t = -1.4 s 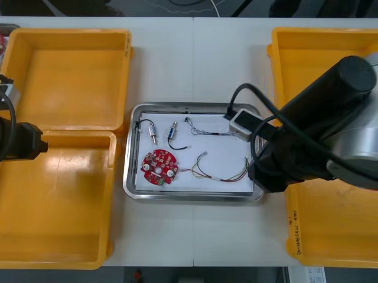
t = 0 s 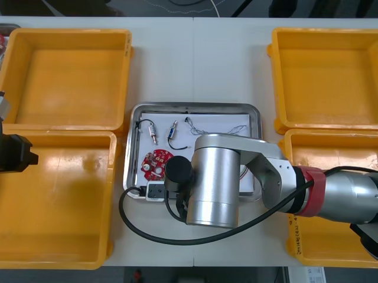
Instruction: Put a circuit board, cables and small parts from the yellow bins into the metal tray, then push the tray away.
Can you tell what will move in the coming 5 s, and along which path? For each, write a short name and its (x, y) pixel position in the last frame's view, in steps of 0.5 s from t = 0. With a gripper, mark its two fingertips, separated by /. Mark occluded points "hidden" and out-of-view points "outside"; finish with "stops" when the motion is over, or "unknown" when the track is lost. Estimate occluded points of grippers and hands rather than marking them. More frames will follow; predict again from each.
metal tray: (194, 151) (194, 151) (192, 146) (191, 133) (192, 108) (195, 91) (196, 76) (200, 65) (203, 59) stops
robot's right gripper: (190, 210)/(191, 189) (193, 207)/(194, 188) (190, 198)/(190, 191) (186, 182)/(187, 176) (188, 150)/(188, 146) (188, 132)/(189, 128) (190, 116)/(190, 111) (194, 101)/(194, 97) (199, 98)/(200, 89) (194, 102)/(197, 83) (194, 127)/(200, 107)

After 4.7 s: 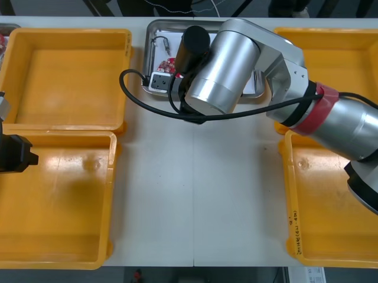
robot's right gripper: (188, 110)/(193, 91) (201, 133)/(208, 113) (230, 119)/(242, 100) (295, 120)/(313, 107) (339, 139)/(359, 135) (355, 146)/(377, 147) (367, 147)/outside (366, 151)/outside stops

